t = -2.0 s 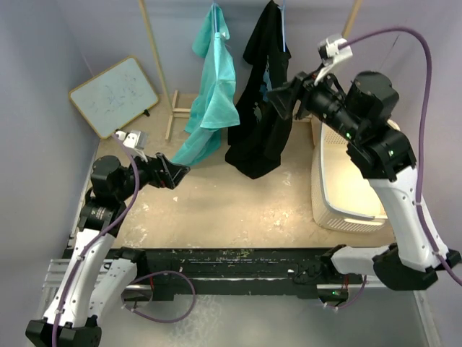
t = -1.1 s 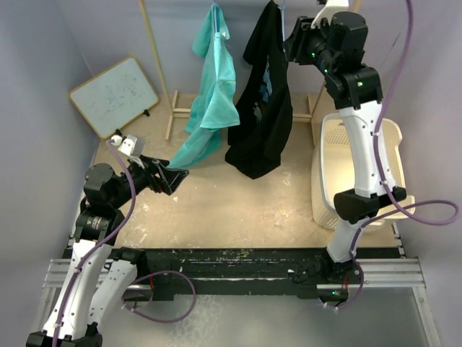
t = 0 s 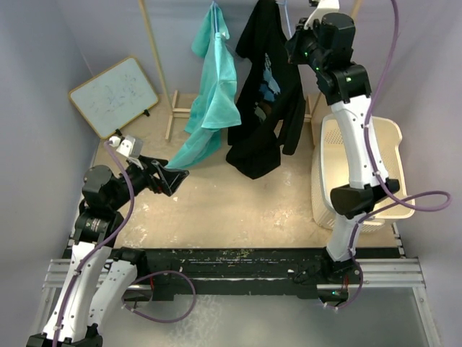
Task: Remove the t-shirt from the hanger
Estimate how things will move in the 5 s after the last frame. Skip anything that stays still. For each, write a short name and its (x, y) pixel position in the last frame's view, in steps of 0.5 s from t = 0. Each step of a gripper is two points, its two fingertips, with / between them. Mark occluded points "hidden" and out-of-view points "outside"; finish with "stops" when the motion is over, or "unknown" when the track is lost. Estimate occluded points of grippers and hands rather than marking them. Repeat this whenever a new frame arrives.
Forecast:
black t-shirt: (266, 98) (288, 128) (285, 186) (250, 209) (245, 207) (242, 205) (244, 206) (241, 207) (228, 208) (204, 207) (208, 209)
blue wire hanger: (283, 30) (295, 64) (272, 147) (242, 173) (220, 173) (220, 165) (227, 172) (225, 172) (219, 170) (200, 175) (196, 180)
robot's left gripper: (168, 161)/(187, 171) (169, 152)/(187, 169) (174, 125)/(187, 159) (189, 122)/(195, 152) (220, 143)/(221, 163) (215, 148)/(217, 170) (209, 149)/(212, 175) (216, 162)/(216, 164) (208, 165)/(208, 165) (186, 171)/(186, 171) (183, 178)/(183, 178)
robot's right gripper: (288, 43)/(288, 43) (309, 74)/(309, 74) (298, 183)/(298, 183) (278, 184)/(278, 184) (253, 181)/(253, 181) (253, 171)/(253, 171) (265, 185)/(265, 185) (260, 184)/(260, 184) (263, 177)/(269, 164) (274, 181)/(285, 168) (270, 185)/(278, 170)

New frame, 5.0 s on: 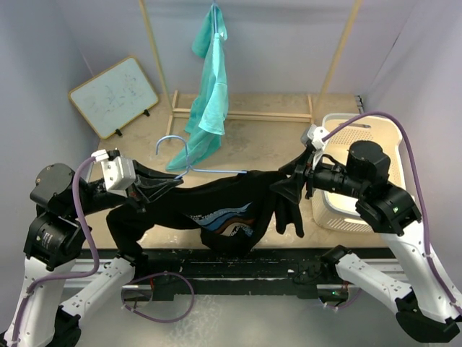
black t-shirt: (208, 209) (203, 207) (205, 200) (197, 210) (198, 221) stops
blue wire hanger: (196, 181) (194, 176) (180, 162) (196, 164) (219, 174) (221, 176) (258, 148) (304, 95) (304, 49) (318, 23) (296, 28)
robot's left gripper: (183, 177)/(183, 177) (181, 169)/(181, 169) (161, 162)/(161, 162) (185, 154)/(185, 154) (210, 170)/(210, 170) (211, 169)/(211, 169) (201, 148)/(210, 177) (167, 154)/(189, 176) (158, 166)/(181, 183) stops
robot's right gripper: (270, 185)/(277, 171) (276, 176)/(276, 176) (291, 159)/(291, 159) (278, 180)/(285, 169) (272, 179)/(277, 165) (269, 179)/(269, 179) (290, 167)/(290, 167) (328, 125)/(328, 125) (304, 60)/(304, 60) (320, 29)/(320, 29) (287, 61)/(301, 61)

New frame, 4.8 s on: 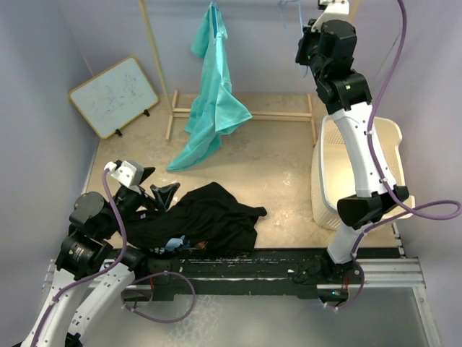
black t-shirt: (195, 221) (195, 221) (195, 221) (195, 221) (193, 222) (219, 210) (305, 155) (354, 127) (386, 126) (357, 175) (354, 179)
blue wire hanger: (299, 25) (292, 33) stops
robot's right gripper: (301, 41)/(302, 42) (278, 111)/(299, 107) (213, 210)/(230, 193) (188, 232)/(199, 210) (181, 235)/(189, 218) (215, 206)/(215, 206) (315, 123)/(315, 123) (391, 94)/(391, 94) (444, 50)/(444, 50) (356, 113)/(374, 124) (273, 79)/(274, 79)

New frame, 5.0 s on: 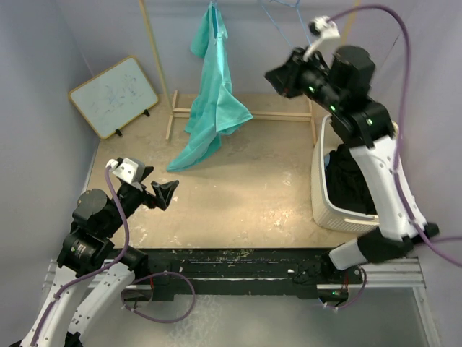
teal t-shirt: (212, 98) (212, 98) (212, 98) (214, 89) (228, 80) (248, 136) (244, 175) (235, 197) (217, 194) (199, 194) (204, 196)
blue wire hanger: (216, 33) (216, 33) (216, 33) (217, 31) (234, 23) (232, 89) (223, 140) (215, 172) (200, 167) (179, 168) (167, 179)
robot's left gripper: (154, 167)/(177, 180) (151, 167)/(175, 179) (151, 167)/(175, 179) (150, 166)/(174, 179) (152, 167)/(178, 182) (152, 164)/(177, 180) (157, 137)/(183, 160) (202, 154)/(208, 171) (192, 165)/(192, 165) (167, 168)/(167, 168) (154, 182)/(154, 182)
robot's right gripper: (267, 74)/(270, 73) (228, 54)/(246, 50) (216, 50)/(232, 47) (224, 56)/(225, 56) (247, 39)/(247, 39) (253, 113)/(253, 113) (262, 184)/(262, 184) (258, 189)/(258, 189) (260, 185)/(268, 168) (265, 174)/(265, 174) (313, 145)/(313, 145)

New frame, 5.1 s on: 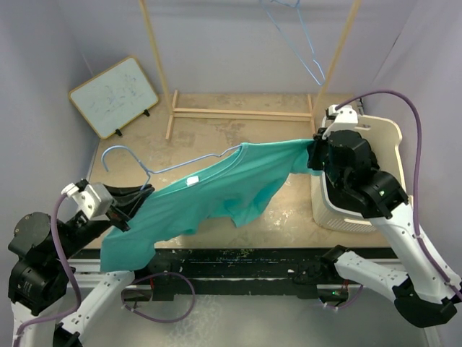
teal t-shirt: (206, 197) (199, 202) (199, 212) (202, 228) stops
blue wire hanger: (165, 182) (157, 185) (157, 171) (217, 166) (225, 184) (225, 183) (241, 161) (262, 89) (268, 35) (257, 29) (252, 35)
robot's left gripper: (151, 185)/(151, 185) (143, 188)/(143, 188) (144, 179)/(144, 179) (200, 173)/(200, 173) (211, 187)/(211, 187) (211, 184)/(211, 184) (191, 163)/(198, 174) (161, 173)/(172, 181) (160, 177)/(170, 184) stops
robot's right gripper: (311, 146)/(311, 146) (297, 160)/(297, 160) (282, 166)/(294, 163) (304, 180)/(316, 157) (258, 169)/(266, 154) (258, 173)/(258, 172) (264, 162)/(264, 162) (277, 87)/(277, 87) (274, 30)/(274, 30) (251, 44)/(267, 43) (227, 136)/(248, 122)

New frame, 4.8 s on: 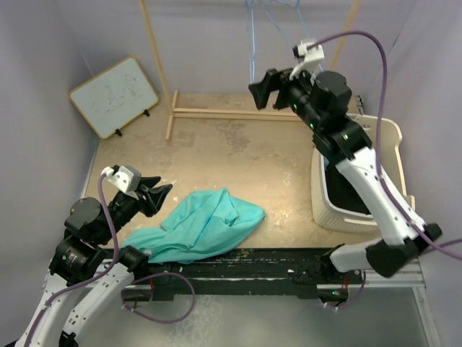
teal t-shirt: (202, 228) (202, 228) (202, 228) (199, 229) (216, 208) (287, 167) (360, 134) (380, 139) (353, 174) (352, 178) (352, 178)
robot's left gripper: (161, 177)/(171, 184) (161, 177)/(171, 184) (153, 177)/(163, 182) (151, 176)/(162, 181) (150, 176)/(161, 181) (151, 176)/(162, 181) (151, 176)/(162, 181) (153, 176)/(164, 181) (157, 176)/(169, 182) (157, 174)/(172, 183) (148, 171)/(175, 183)
robot's right gripper: (249, 86)/(275, 79) (201, 220)/(216, 202) (193, 240)/(203, 218) (195, 244)/(203, 224) (209, 215)/(209, 215) (323, 117)/(323, 117) (406, 91)/(406, 91) (399, 109)/(400, 109) (349, 138)/(360, 144) (330, 130)/(351, 138) (321, 132)/(340, 134)

